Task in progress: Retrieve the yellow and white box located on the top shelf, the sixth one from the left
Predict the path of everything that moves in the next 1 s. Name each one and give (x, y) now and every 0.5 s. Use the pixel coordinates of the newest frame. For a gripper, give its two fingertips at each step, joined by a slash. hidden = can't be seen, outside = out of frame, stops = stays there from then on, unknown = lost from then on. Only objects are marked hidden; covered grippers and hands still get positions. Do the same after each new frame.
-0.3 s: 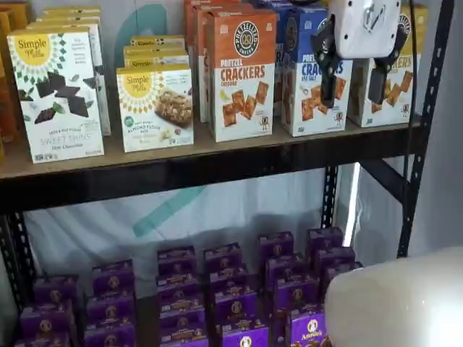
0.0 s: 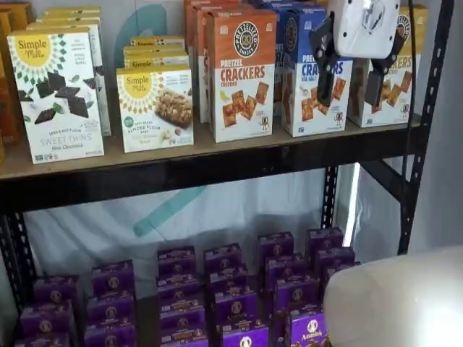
white gripper with black fingers: (325, 106)/(373, 106) (336, 101)/(381, 98) (359, 84)/(409, 80)

